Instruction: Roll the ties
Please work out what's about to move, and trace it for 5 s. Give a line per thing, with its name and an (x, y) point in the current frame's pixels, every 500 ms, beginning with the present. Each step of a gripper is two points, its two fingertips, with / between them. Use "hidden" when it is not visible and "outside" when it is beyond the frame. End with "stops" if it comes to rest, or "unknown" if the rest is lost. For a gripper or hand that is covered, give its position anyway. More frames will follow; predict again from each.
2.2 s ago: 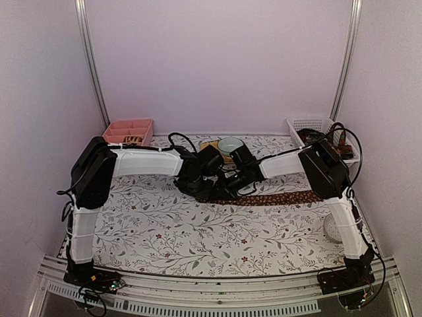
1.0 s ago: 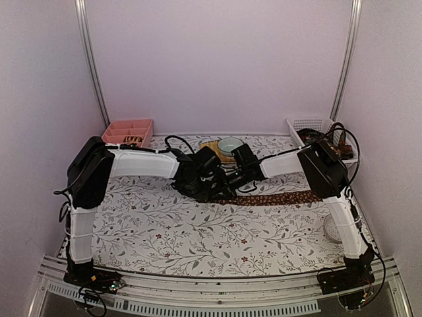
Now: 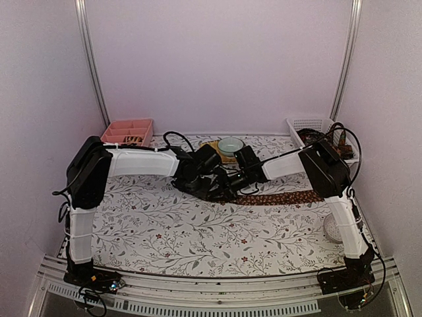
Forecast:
robot's left gripper: (196, 191)/(197, 191) (198, 189)/(199, 189) (198, 189)/(200, 190) (200, 189)/(206, 191) (205, 191)/(212, 194) (208, 194)/(218, 198) (207, 187)/(221, 191) (203, 182)/(223, 187) (186, 172)/(201, 191) (200, 178)/(201, 201) (206, 186)/(203, 205)
robot's right gripper: (206, 194)/(211, 199) (208, 193)/(212, 199) (213, 182)/(216, 189) (216, 185)/(219, 190) (213, 185)/(217, 192) (212, 186)/(218, 194) (213, 186)/(219, 192) (212, 184)/(218, 191) (213, 186)/(220, 193) (211, 188)/(218, 195) (211, 189)/(218, 197)

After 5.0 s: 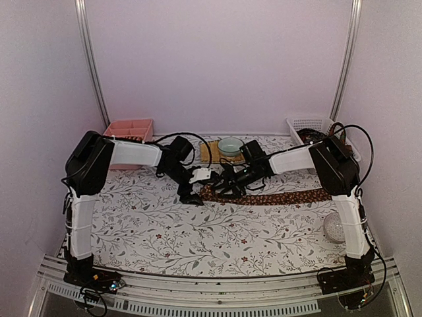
robot's left gripper: (206, 185)/(203, 205) (208, 192)/(206, 203) (209, 193)/(207, 202) (208, 193)/(207, 202) (208, 194)/(208, 202) (209, 193)/(208, 202) (205, 193)/(206, 208) (195, 178)/(203, 191) (188, 191)/(202, 193) (199, 189)/(211, 189) (200, 198)/(210, 196)
robot's right gripper: (211, 189)/(218, 196) (213, 189)/(219, 196) (211, 191)/(218, 198) (211, 191)/(218, 198) (210, 190)/(216, 198) (212, 193)/(214, 195) (213, 192)/(214, 194) (213, 194)/(215, 196) (212, 199)/(214, 201) (213, 195)/(216, 197) (213, 194)/(216, 197)

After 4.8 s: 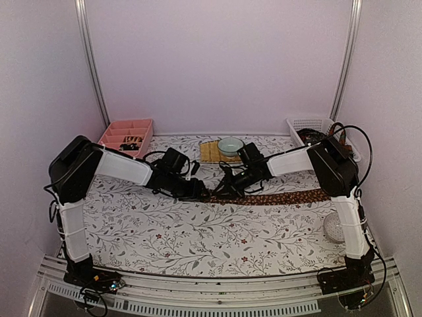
brown floral tie: (270, 199) (270, 199) (270, 199) (266, 196) (259, 192) stops
robot's left gripper: (198, 197)/(210, 196) (203, 199)/(211, 197) (206, 200)/(207, 199) (197, 190)/(199, 190) (184, 186)/(185, 186) (186, 182)/(187, 183) (187, 183)/(188, 184) (193, 182)/(194, 183) (192, 184)/(193, 185) (187, 177)/(188, 178) (194, 181)/(195, 182)
robot's right gripper: (213, 194)/(216, 197) (214, 196)/(216, 198) (213, 193)/(217, 197) (213, 186)/(221, 190) (228, 185)/(237, 188) (230, 185)/(240, 188) (229, 185)/(239, 188) (230, 186)/(239, 191) stops

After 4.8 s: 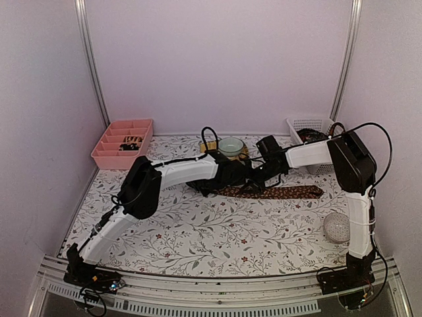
robot's left gripper: (190, 180)/(191, 181) (195, 182)/(197, 183) (197, 178)/(204, 185) (190, 164)/(206, 176) (166, 157)/(190, 164) (163, 167)/(180, 167) (174, 175)/(187, 175) (180, 176)/(191, 176) (185, 177)/(194, 176) (176, 179)/(188, 178) (182, 177)/(192, 172)
robot's right gripper: (231, 185)/(240, 192) (231, 186)/(240, 192) (232, 185)/(241, 191) (225, 176)/(237, 182) (202, 161)/(212, 167) (197, 168)/(207, 173) (197, 174)/(207, 180) (197, 176)/(205, 181) (196, 177)/(203, 182) (195, 177)/(200, 182) (195, 179)/(200, 184)

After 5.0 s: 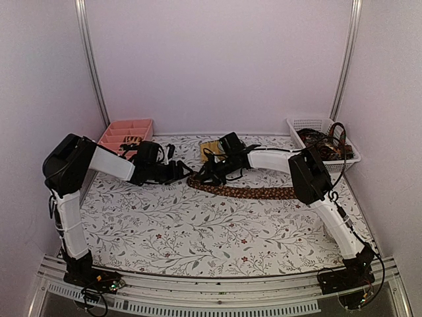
brown floral tie: (255, 193) (255, 193) (255, 193) (255, 193) (254, 192) (252, 192) (251, 191) (250, 191) (249, 191) (249, 191) (263, 195)
robot's left gripper: (182, 177)/(192, 172) (186, 182)/(194, 178) (191, 179)/(192, 178) (190, 178)/(191, 178) (190, 179)/(191, 179) (184, 178)/(187, 177) (185, 179)/(189, 178) (178, 181)/(187, 179) (177, 173)/(188, 169) (183, 177)/(191, 174) (199, 184)/(204, 182)
robot's right gripper: (195, 179)/(200, 184) (195, 179)/(200, 184) (195, 179)/(200, 184) (197, 177)/(205, 183) (199, 175)/(206, 182) (202, 183)/(212, 175) (186, 177)/(194, 161) (188, 184)/(196, 166) (193, 191)/(199, 171) (195, 193)/(201, 174) (212, 195)/(216, 183)

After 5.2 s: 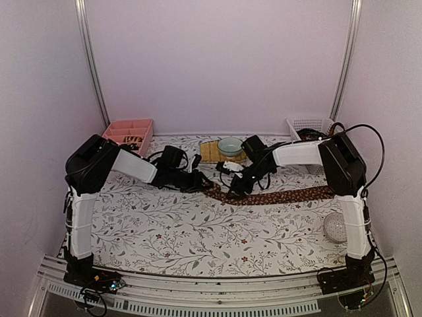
robot's left gripper: (208, 188)/(213, 186) (212, 194)/(218, 191) (210, 193)/(217, 189) (210, 193)/(217, 189) (209, 193)/(215, 190) (206, 193)/(214, 189) (207, 195)/(213, 191) (211, 195)/(214, 192) (212, 192)/(213, 192) (210, 184)/(211, 184) (217, 176)/(218, 176)
robot's right gripper: (229, 200)/(233, 188) (231, 200)/(237, 183) (216, 205)/(222, 186) (217, 205)/(221, 190) (216, 202)/(218, 193) (215, 201)/(217, 195) (215, 201)/(216, 195) (214, 201)/(216, 196) (215, 206)/(220, 192) (236, 199)/(243, 189) (240, 192)/(252, 186)

